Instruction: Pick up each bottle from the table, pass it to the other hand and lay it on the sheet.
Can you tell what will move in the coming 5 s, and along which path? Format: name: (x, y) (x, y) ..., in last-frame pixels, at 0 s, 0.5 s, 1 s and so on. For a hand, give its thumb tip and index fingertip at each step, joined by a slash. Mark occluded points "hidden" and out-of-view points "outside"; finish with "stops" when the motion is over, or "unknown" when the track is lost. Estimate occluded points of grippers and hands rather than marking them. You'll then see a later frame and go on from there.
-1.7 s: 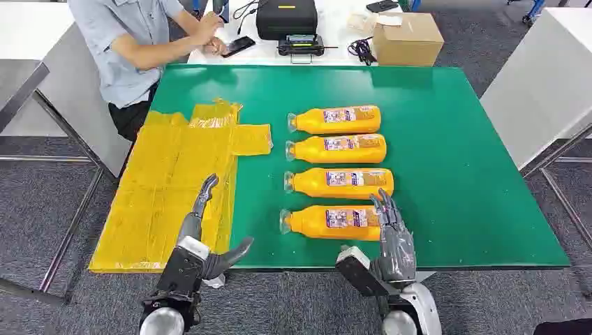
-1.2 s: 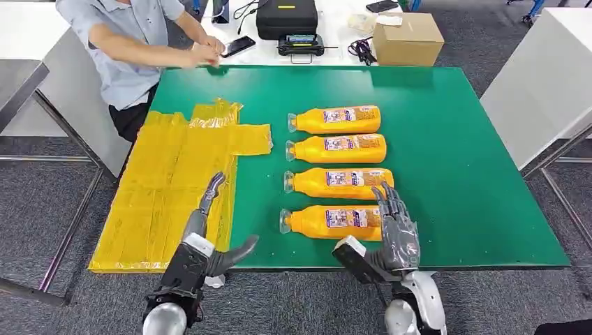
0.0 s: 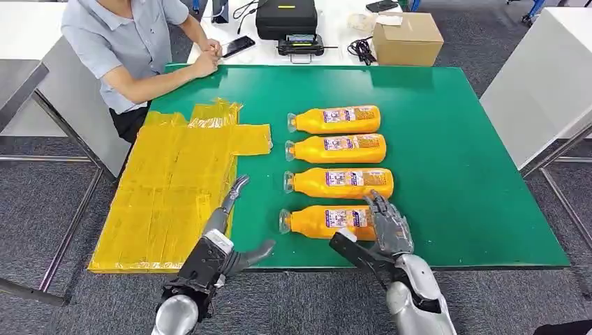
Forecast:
orange detergent bottle: (339, 222) (339, 219) (339, 217) (334, 218) (315, 213) (306, 184) (279, 188) (261, 199) (254, 207) (248, 215) (246, 218)
left robot hand: (273, 242)/(246, 177) (277, 243)/(252, 177) (281, 244)/(257, 177) (279, 239)/(253, 174) (263, 224)/(231, 170) (257, 232)/(237, 188) (264, 232)/(245, 189) (261, 226)/(240, 185) (254, 223)/(235, 180) (248, 219)/(231, 175) (247, 216)/(235, 178)
right robot hand: (352, 240)/(367, 196) (348, 237)/(361, 198) (344, 235)/(356, 200) (344, 237)/(353, 202) (334, 239)/(337, 202) (318, 217)/(327, 176) (295, 221)/(303, 181) (280, 231)/(285, 191) (275, 239)/(280, 199) (269, 247)/(275, 208) (266, 251)/(273, 211)

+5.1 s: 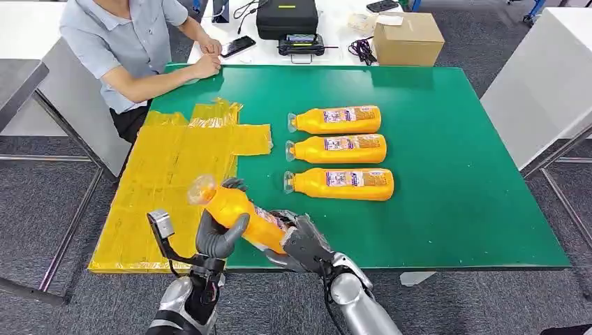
orange detergent bottle: (246, 218) (248, 218) (256, 217) (255, 212) (246, 208) (234, 206) (223, 208) (214, 207) (208, 208) (206, 205) (211, 195)
left robot hand: (247, 216)/(237, 180) (251, 214)/(241, 183) (267, 216)/(253, 184) (275, 218)/(250, 185) (272, 222)/(256, 182) (266, 225)/(263, 180) (255, 224)/(254, 183) (243, 227)/(250, 189) (237, 230)/(247, 192) (234, 231)/(247, 192) (237, 226)/(249, 184)
right robot hand: (265, 251)/(273, 211) (265, 252)/(271, 209) (265, 255)/(278, 198) (280, 245)/(301, 190) (284, 242)/(306, 187) (284, 242)/(305, 186) (281, 244)/(301, 185) (277, 250)/(291, 188) (273, 247)/(289, 187) (270, 242)/(289, 186) (270, 242)/(289, 184)
bystander's human hand: outside outside outside outside outside outside (591, 191)/(587, 201) (589, 186)/(580, 205) (578, 191)/(566, 208) (570, 192)/(556, 206) (580, 180)/(569, 194)

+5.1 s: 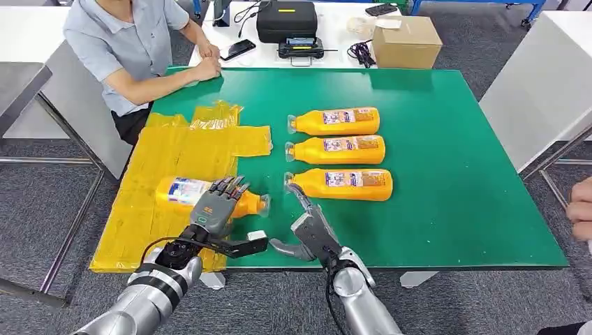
orange detergent bottle: (210, 197) (210, 197) (209, 201) (209, 201) (210, 202) (210, 202) (210, 202) (210, 202) (207, 181) (201, 147) (195, 112)
orange detergent bottle: (341, 183) (341, 183) (341, 183) (341, 183) (341, 183) (341, 183) (343, 186) (351, 202) (354, 208) stops
left robot hand: (237, 226)/(249, 184) (236, 226)/(248, 183) (248, 237)/(256, 190) (253, 227)/(251, 174) (259, 216)/(245, 158) (261, 210)/(239, 151) (260, 207)/(232, 149) (251, 203)/(222, 149) (254, 207)/(224, 153) (263, 215)/(234, 160) (273, 223)/(245, 166)
right robot hand: (270, 242)/(289, 184) (270, 242)/(289, 184) (273, 242)/(295, 182) (275, 237)/(298, 176) (277, 233)/(301, 169) (284, 227)/(313, 162) (295, 221)/(330, 157) (307, 221)/(346, 160) (322, 224)/(356, 165) (340, 228)/(362, 172) (357, 232)/(368, 178)
human hand (seated person's right) on the left: (215, 58)/(220, 67) (215, 58)/(220, 67) (214, 56)/(219, 65) (214, 55)/(220, 64) (215, 54)/(222, 62) (225, 85)/(231, 97) (246, 137)/(250, 153) (290, 186)/(291, 202) (286, 181)/(288, 195) (249, 140)/(255, 151) (213, 99)/(223, 108)
human hand (seated person's left) on the right: (207, 52)/(216, 59) (207, 52)/(216, 59) (207, 50)/(216, 57) (208, 48)/(218, 55) (210, 47)/(219, 54) (179, 70)/(179, 78) (137, 101)/(126, 112) (136, 104)/(125, 114) (134, 102)/(125, 112) (132, 96)/(125, 106) (131, 90)/(125, 101)

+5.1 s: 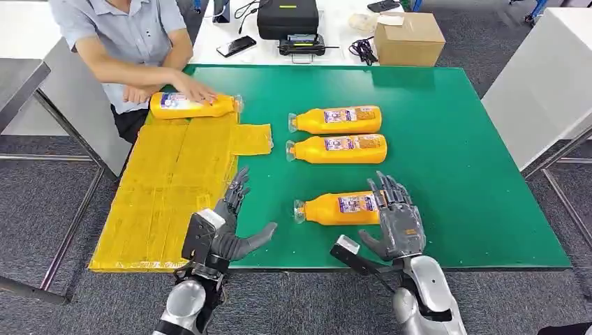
orange detergent bottle: (354, 208) (354, 208) (354, 208) (354, 208) (356, 207) (358, 206) (360, 205) (364, 199) (340, 193) (314, 193) (297, 198)
left robot hand: (275, 225)/(247, 167) (277, 225)/(248, 167) (283, 228)/(257, 169) (290, 231)/(265, 173) (294, 232)/(271, 174) (297, 232)/(275, 173) (300, 232)/(279, 172) (301, 227)/(277, 171) (285, 219)/(261, 174) (275, 212)/(253, 174) (278, 209)/(256, 170)
right robot hand: (361, 233)/(369, 180) (366, 240)/(370, 188) (359, 232)/(369, 184) (352, 229)/(360, 182) (352, 226)/(359, 183) (357, 223)/(362, 185) (362, 221)/(365, 187) (369, 216)/(374, 184) (345, 216)/(354, 182) (317, 221)/(328, 184) (302, 226)/(310, 188)
human hand (seated person's right) on the left: (205, 91)/(216, 99) (220, 54)/(227, 61) stops
human hand (seated person's left) on the right: (130, 89)/(125, 100) (131, 94)/(126, 105) (137, 102)/(138, 112) (134, 102)/(134, 113) stops

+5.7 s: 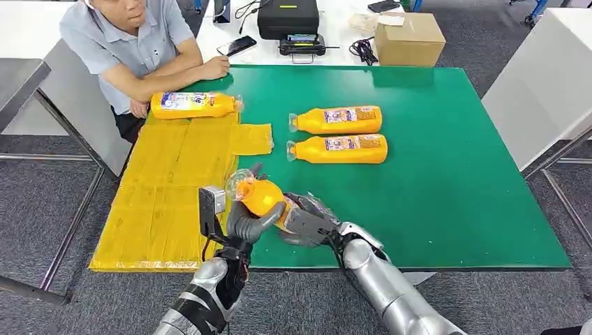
orange detergent bottle: (273, 205) (272, 203) (272, 203) (272, 203) (271, 200) (269, 194) (260, 187) (240, 175) (223, 180) (207, 189) (201, 193)
left robot hand: (282, 204)/(260, 165) (282, 202)/(263, 165) (282, 200)/(266, 166) (281, 198)/(267, 169) (282, 196)/(266, 170) (285, 195)/(261, 168) (281, 190)/(249, 165) (262, 186)/(237, 152) (247, 192)/(234, 156) (234, 201)/(232, 164) (229, 207)/(230, 171)
right robot hand: (280, 233)/(285, 194) (279, 234)/(286, 194) (277, 235)/(284, 190) (275, 237)/(281, 183) (274, 236)/(280, 178) (275, 232)/(285, 178) (275, 235)/(281, 178) (267, 238)/(271, 178) (268, 245)/(270, 182) (271, 252)/(270, 188) (273, 253)/(272, 190)
bystander's human hand: outside outside outside outside outside outside outside outside outside (586, 140)/(575, 149) (579, 152)/(566, 163)

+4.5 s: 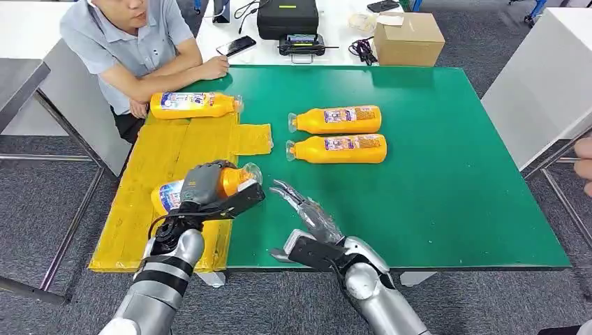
orange detergent bottle: (207, 189) (201, 193) (195, 198) stops
orange detergent bottle: (339, 149) (339, 149) (339, 149) (339, 149) (339, 149) (339, 149) (339, 149) (339, 149) (339, 149) (341, 152) (351, 166)
left robot hand: (234, 201)/(232, 164) (229, 207)/(230, 171) (223, 213)/(228, 179) (221, 216)/(228, 183) (222, 215)/(230, 180) (226, 214)/(233, 175) (232, 217)/(240, 176) (248, 215)/(252, 174) (255, 207)/(249, 159) (254, 204)/(230, 150) (248, 207)/(216, 152)
right robot hand: (271, 252)/(270, 188) (273, 253)/(272, 190) (275, 255)/(274, 191) (278, 253)/(277, 189) (279, 250)/(278, 187) (280, 250)/(279, 187) (281, 251)/(281, 188) (284, 255)/(284, 192) (293, 249)/(301, 184) (320, 227)/(349, 164) (369, 215)/(420, 164)
human hand (seated person's right) on the left: (223, 56)/(229, 63) (222, 57)/(229, 63) (221, 57)/(228, 64) (222, 59)/(228, 65) (222, 61)/(229, 67) (223, 61)/(229, 68) (223, 60)/(229, 66) (221, 57)/(227, 63) (235, 77)/(242, 84) (275, 131)/(281, 141) (312, 164)/(308, 181)
bystander's human hand: (586, 140)/(575, 149) (579, 152)/(566, 163) (572, 163)/(557, 177) (565, 164)/(549, 177) (561, 164)/(545, 177) (561, 167)/(546, 179) outside outside outside outside outside

